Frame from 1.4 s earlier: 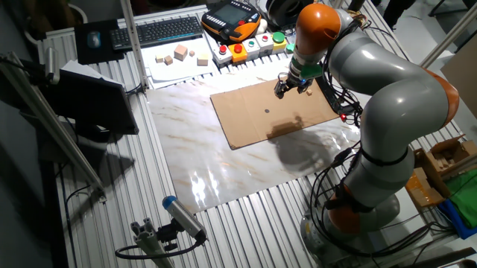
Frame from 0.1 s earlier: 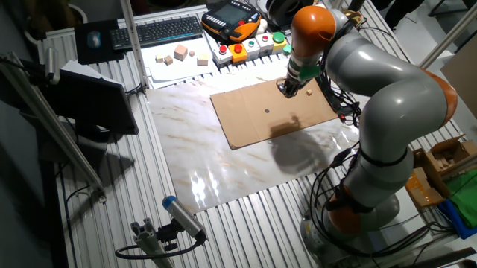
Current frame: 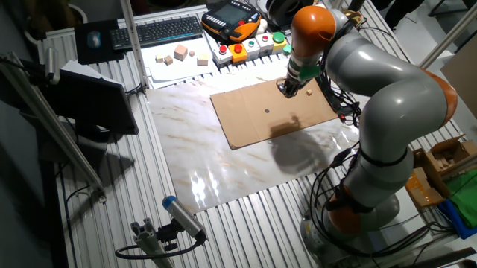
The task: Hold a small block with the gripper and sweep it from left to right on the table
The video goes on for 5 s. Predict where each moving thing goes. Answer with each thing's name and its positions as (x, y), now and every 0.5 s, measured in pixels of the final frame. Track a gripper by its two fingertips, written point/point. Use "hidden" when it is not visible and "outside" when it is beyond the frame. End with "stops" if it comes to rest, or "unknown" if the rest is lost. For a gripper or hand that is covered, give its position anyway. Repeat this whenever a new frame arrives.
gripper: (288, 97)/(291, 92) (291, 97)/(292, 92) (295, 97)/(293, 91) (297, 98)/(293, 91) stops

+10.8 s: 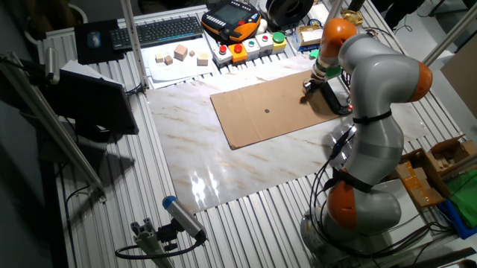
small wooden block: (309, 92) (309, 92) (309, 93) (308, 93) (307, 93) (305, 94) (303, 94) (301, 95) (299, 95) stops
gripper: (309, 94)/(307, 90) (309, 94)/(307, 90) (309, 94)/(307, 90) (308, 95)/(305, 91) (307, 95)/(304, 91) (305, 95)/(302, 92) (303, 95)/(301, 92) (301, 96)/(299, 92) (299, 97)/(297, 93) stops

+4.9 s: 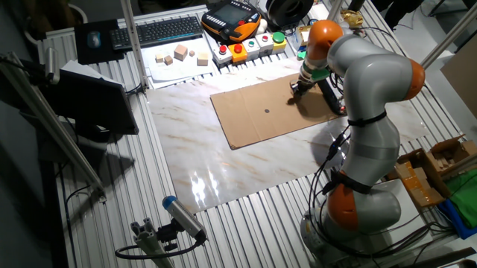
small wooden block: (296, 96) (295, 96) (292, 97) (290, 98) (288, 98) (287, 98) (285, 99) (283, 100) stops
gripper: (297, 98)/(294, 94) (296, 98)/(294, 94) (293, 98)/(291, 95) (291, 99)/(289, 95) (289, 100)/(287, 96) (288, 100)/(286, 96) (286, 100)/(284, 97) (284, 101)/(282, 98) stops

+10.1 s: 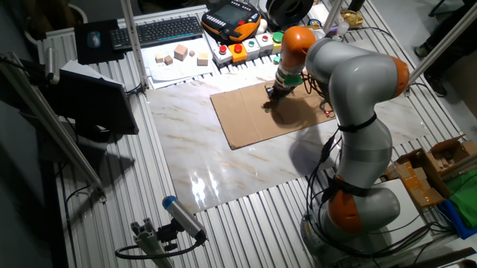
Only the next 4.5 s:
small wooden block: (273, 103) (270, 103) (268, 103) (266, 103) (264, 103) (261, 104) (259, 104) (257, 105) (255, 105) (253, 106)
gripper: (274, 104)/(271, 100) (271, 104)/(268, 100) (269, 104)/(266, 101) (267, 105)/(264, 101) (265, 105)/(262, 101) (262, 105)/(260, 102) (260, 106)/(257, 102) (258, 106)/(255, 102) (256, 107)/(253, 103) (254, 108)/(252, 104)

